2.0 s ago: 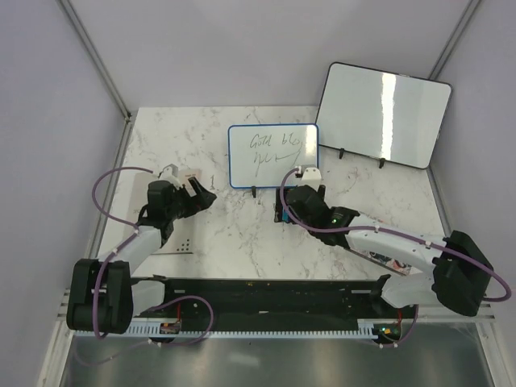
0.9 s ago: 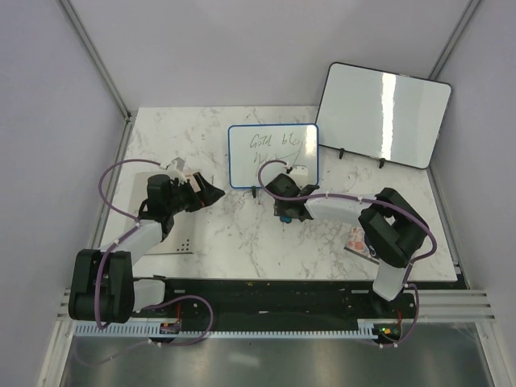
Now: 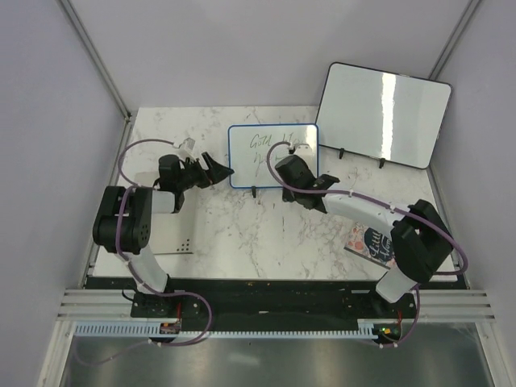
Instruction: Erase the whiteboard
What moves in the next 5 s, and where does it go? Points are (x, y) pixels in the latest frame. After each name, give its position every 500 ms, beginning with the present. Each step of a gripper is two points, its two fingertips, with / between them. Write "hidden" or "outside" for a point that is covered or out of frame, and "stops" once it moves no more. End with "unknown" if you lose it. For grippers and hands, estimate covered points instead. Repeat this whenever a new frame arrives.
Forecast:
robot's left gripper: (220, 174)/(232, 170) (231, 139)/(239, 137) (241, 141)/(241, 141) (240, 143)/(240, 143) (240, 145)/(240, 145) stops
robot's right gripper: (290, 190)/(290, 190) (287, 152)/(287, 152) (285, 146)/(285, 146) (272, 149)/(272, 149) (264, 170)/(264, 170) (297, 157)/(297, 157) (247, 166)/(247, 166) (282, 147)/(282, 147) (266, 161)/(266, 161) (254, 172)/(254, 172) (277, 169)/(277, 169)

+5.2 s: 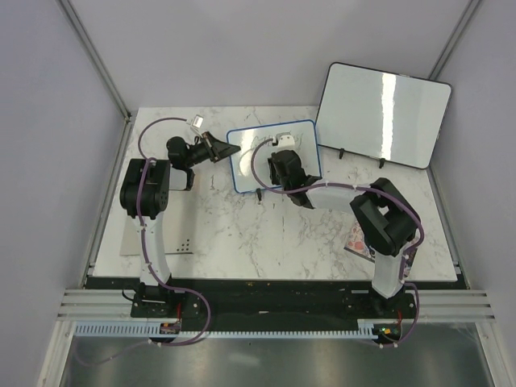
robot's right gripper: (275, 168)/(275, 168) (260, 163)/(260, 163) (312, 145)/(312, 145) (287, 158)/(287, 158) (286, 153)/(286, 153) (285, 153)/(285, 153) (276, 156)/(276, 156) (307, 152)/(307, 152) (314, 159)/(314, 159) (296, 155)/(296, 155) (289, 151)/(289, 151)

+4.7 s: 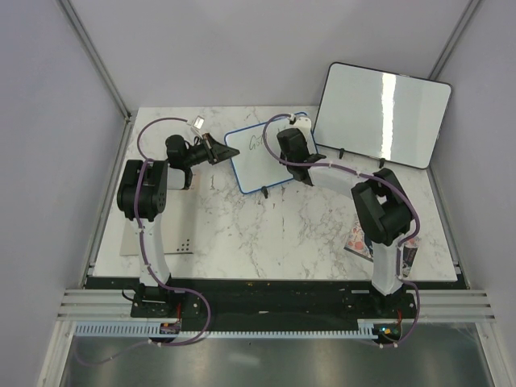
blue bone-shaped eraser: hidden (300, 127) (298, 121) (259, 133) hidden hidden hidden hidden hidden hidden hidden
robot's right gripper: (287, 153)/(287, 153) (293, 143)/(293, 143) (296, 125)/(296, 125) (263, 135)/(263, 135) (246, 144)/(246, 144) (289, 128)/(289, 128) (252, 147)/(252, 147) (284, 126)/(284, 126) (311, 131)/(311, 131) (276, 134)/(276, 134) (284, 130)/(284, 130)

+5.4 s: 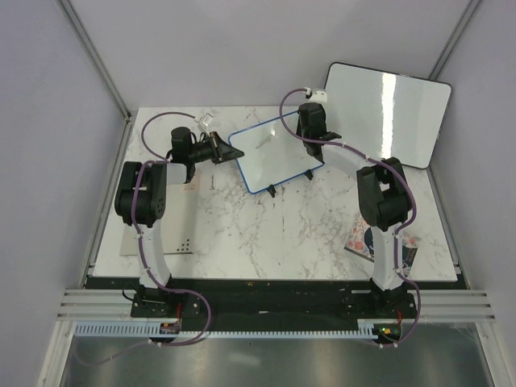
robot's right gripper: (306, 126)/(306, 126) (299, 128)/(299, 128) (251, 138)/(251, 138) (244, 138)/(244, 138) (257, 142)/(257, 142) (269, 133)/(269, 133) (266, 137)/(266, 137) (264, 138)/(264, 138) (255, 141)/(255, 141) (274, 132)/(274, 132) (315, 130)/(315, 130)

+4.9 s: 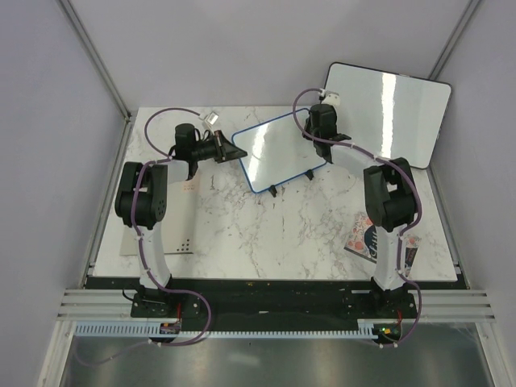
blue bone-shaped eraser: hidden hidden hidden hidden hidden hidden (272, 148) (260, 153) (285, 150) (313, 148) (323, 151)
robot's right gripper: (312, 129)/(312, 129) (322, 138)/(322, 138) (311, 153)/(311, 153) (302, 152)/(302, 152) (310, 147)/(310, 147) (308, 147)/(308, 147) (251, 157)/(251, 157) (255, 157)/(255, 157) (290, 148)/(290, 148) (317, 148)/(317, 148) (324, 153)/(324, 153)

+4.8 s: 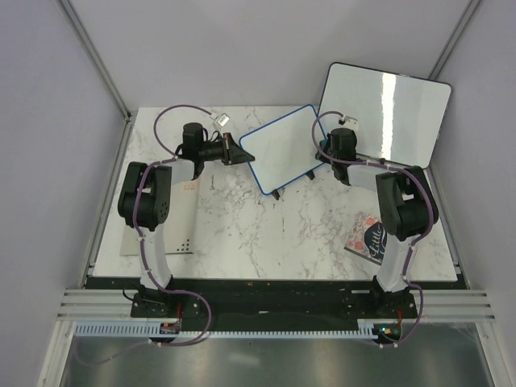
blue-framed whiteboard: (286, 149) (286, 149) (286, 149) (288, 150) (288, 150) (286, 153) (284, 156) (281, 158) (280, 158) (277, 157) (263, 153)
blue bone-shaped eraser: (322, 150) (323, 154) hidden hidden (297, 190) (298, 206) stops
robot's left gripper: (254, 159)/(254, 159) (254, 159)/(254, 159) (254, 161)/(254, 161) (256, 162)/(256, 162) (256, 162)/(256, 162) (254, 165)/(254, 165) (251, 168)/(251, 168) (248, 170)/(248, 170) (246, 176)/(249, 177) (239, 178)/(246, 180) (228, 177)/(238, 178)
robot's right gripper: (324, 151)/(324, 151) (322, 156)/(322, 156) (313, 149)/(313, 149) (304, 151)/(304, 151) (297, 188)/(297, 188) (292, 206)/(304, 205) (300, 199)/(315, 197) (313, 180)/(323, 180) (327, 170)/(327, 170) (316, 173)/(316, 173) (290, 187)/(290, 187)

